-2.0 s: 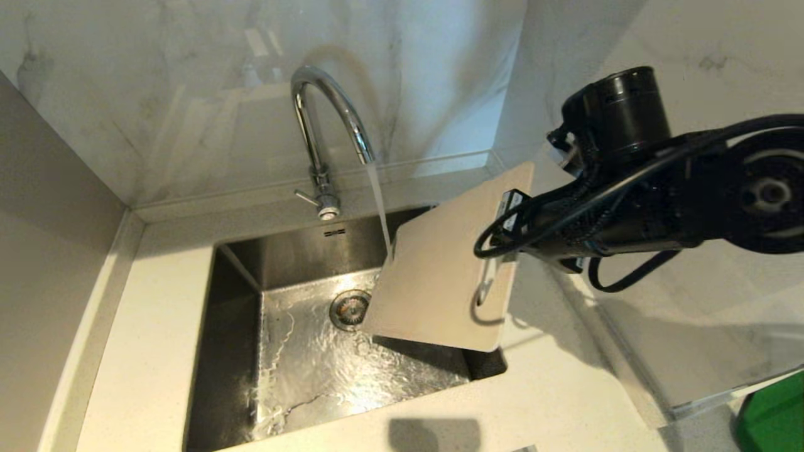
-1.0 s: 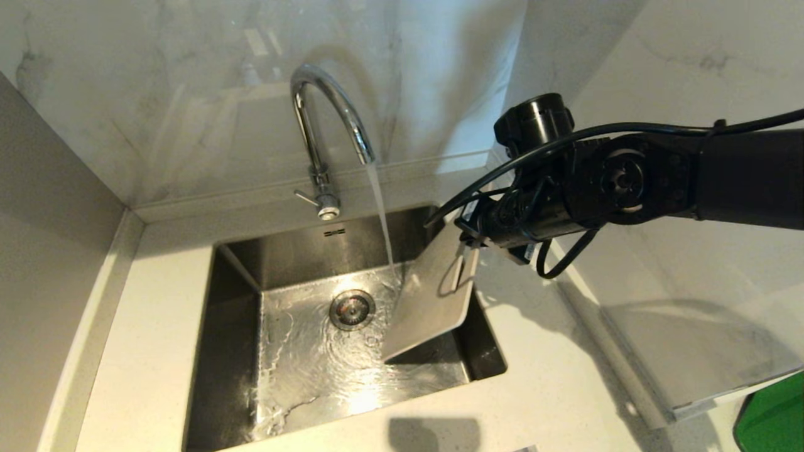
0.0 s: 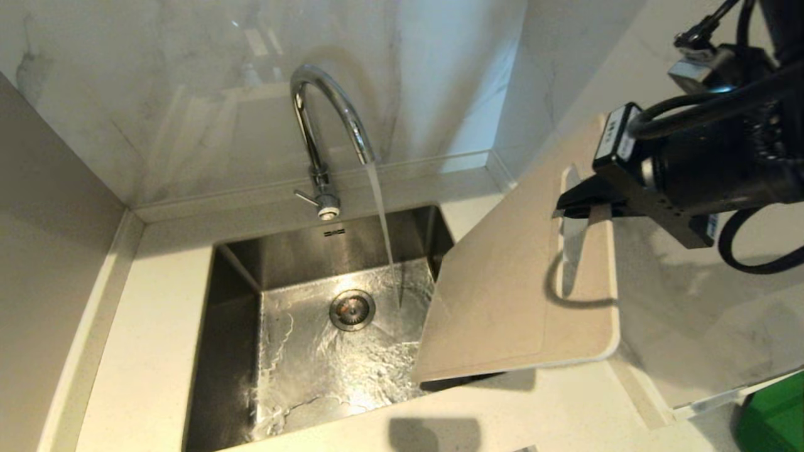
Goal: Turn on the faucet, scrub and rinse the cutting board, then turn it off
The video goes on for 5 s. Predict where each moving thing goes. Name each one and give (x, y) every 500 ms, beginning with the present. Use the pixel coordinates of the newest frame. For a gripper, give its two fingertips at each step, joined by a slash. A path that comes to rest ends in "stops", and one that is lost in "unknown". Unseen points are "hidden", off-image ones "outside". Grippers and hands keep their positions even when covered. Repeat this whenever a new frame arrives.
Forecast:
beige cutting board: (518, 266) (572, 289) (572, 309) (557, 329) (553, 342) (551, 352) (550, 358) (544, 343) (534, 335) (532, 344) (540, 356)
yellow and green sponge: hidden hidden (20, 272) (128, 184) (264, 168) (344, 222) (388, 297) (362, 340) (295, 368) (317, 247) (389, 249)
robot's left gripper: outside outside (10, 345)/(11, 346) (154, 216)/(154, 216) (286, 208)/(287, 207) (361, 278)/(362, 277) (388, 340)/(389, 340) (359, 379)/(360, 379) (290, 402)/(291, 402) (307, 280)/(308, 280) (407, 283)/(408, 283)
robot's right gripper: (560, 200)/(566, 204) (627, 179)/(632, 186) (661, 149)/(664, 161) (625, 150)/(627, 162) (620, 180)/(623, 192) (607, 199)/(610, 209) (601, 206)/(604, 216) (592, 197)/(596, 209) (583, 196)/(586, 208) (577, 210)/(581, 221) (575, 215)/(579, 227)

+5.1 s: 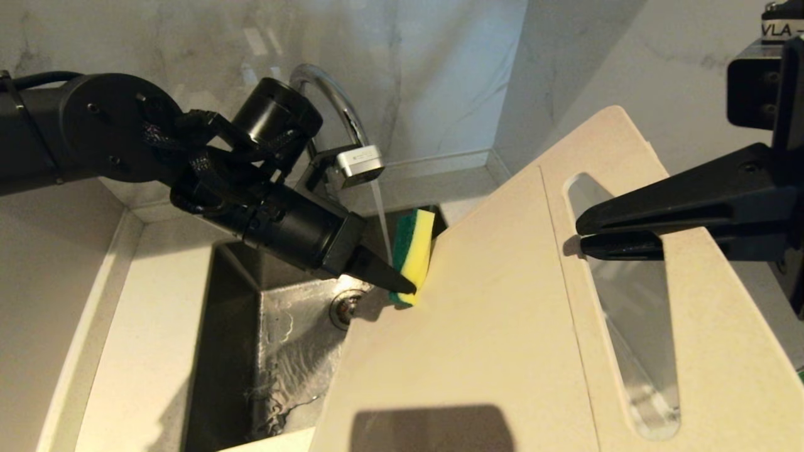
beige cutting board: (543, 359) (538, 359) (536, 355) (535, 355) (527, 354) (499, 334) (463, 319) (431, 292) (411, 257) (410, 255) (412, 247)
yellow and green sponge: (412, 257) (367, 306) (249, 373) (156, 348) (149, 291) (119, 270) (61, 263) (3, 262) (0, 257) hidden hidden
robot's left gripper: (414, 294)/(415, 294) (368, 339)/(369, 339) (247, 414)/(247, 415) (150, 401)/(150, 401) (156, 332)/(158, 333) (142, 304)/(144, 304) (77, 289)/(79, 289) (19, 303)/(21, 303) outside outside outside
robot's right gripper: (577, 220)/(581, 232) (581, 216)/(585, 228) (581, 215)/(585, 228) (578, 221)/(582, 233) (572, 225)/(577, 236) (547, 224)/(551, 235) (506, 212)/(511, 221) (477, 207)/(481, 215) (456, 199)/(459, 205) (450, 204)/(453, 209) (447, 201)/(450, 206)

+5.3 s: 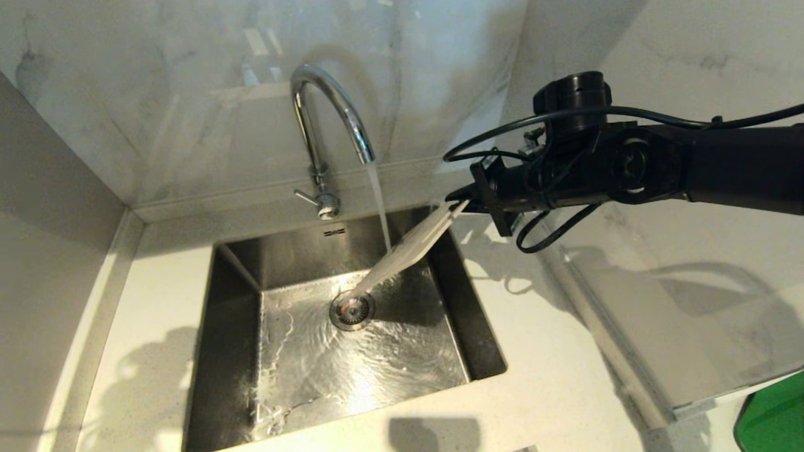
beige cutting board: (413, 242) (456, 234) (510, 270) (544, 317) (582, 351) (619, 363) (622, 369) (614, 389) (605, 408) (641, 449) (610, 451)
robot's right gripper: (447, 197)/(450, 202) (491, 175)/(495, 181) (562, 208)/(567, 214) (606, 262)/(612, 267) (648, 350)/(655, 353) (686, 426)/(693, 428) (687, 360)/(693, 365) (683, 283)/(687, 292) (736, 343)/(741, 354) outside outside

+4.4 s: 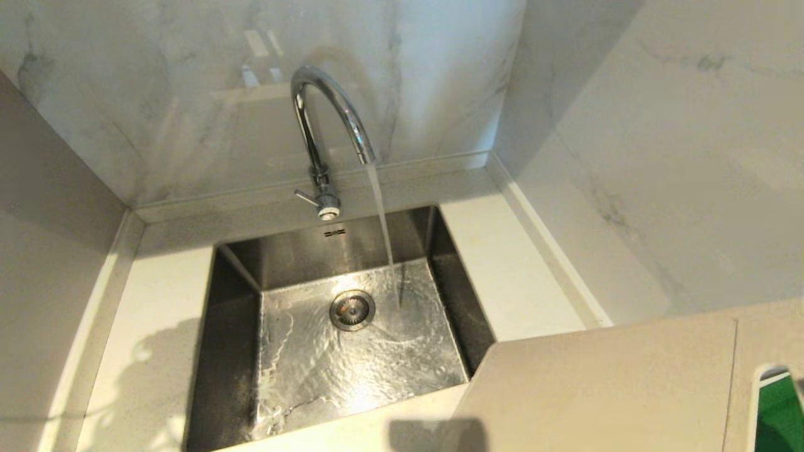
beige cutting board: (647, 448) (618, 451) (578, 451) (545, 451) (518, 451) (480, 447) (448, 431) (443, 412) stops
robot's right gripper: outside outside outside outside outside outside (562, 425)/(572, 423) (553, 396)/(563, 395) (539, 392)/(578, 388) (549, 395)/(583, 397) (651, 344)/(653, 345)

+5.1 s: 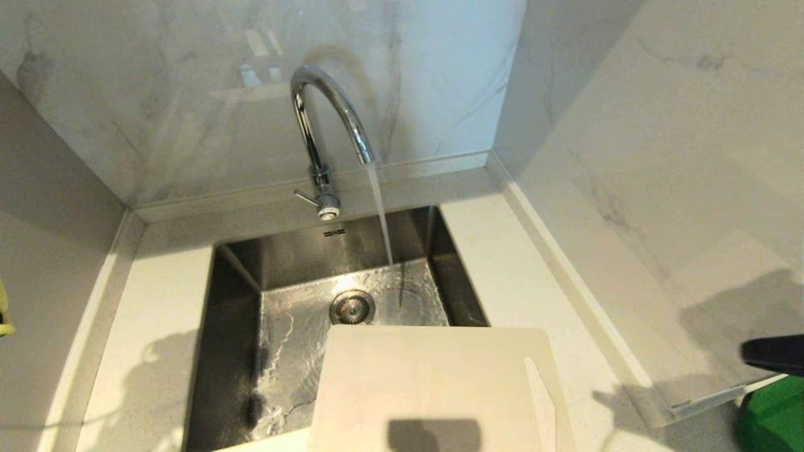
robot's left gripper: outside/(0, 322) outside outside outside outside outside outside outside outside outside outside
robot's right gripper: (743, 342)/(745, 343) outside outside outside outside outside outside outside stops

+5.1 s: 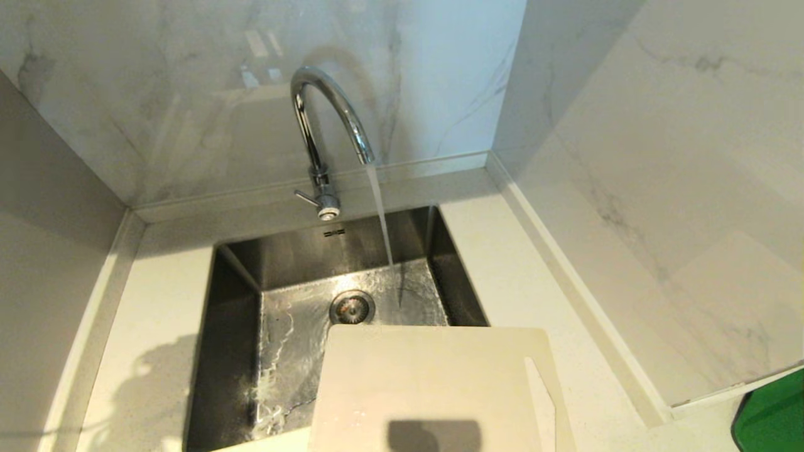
yellow and green sponge: hidden (27, 299) (109, 270) (116, 288) (122, 312) (143, 323) stops
robot's left gripper: outside (43, 337)/(45, 337) (112, 302)/(113, 303) (123, 308)/(125, 308) (112, 335)/(125, 333) (100, 330)/(146, 326) (132, 296)/(184, 297) (214, 265)/(236, 267) (292, 242)/(292, 242) (305, 217)/(306, 217) (305, 201)/(306, 201)

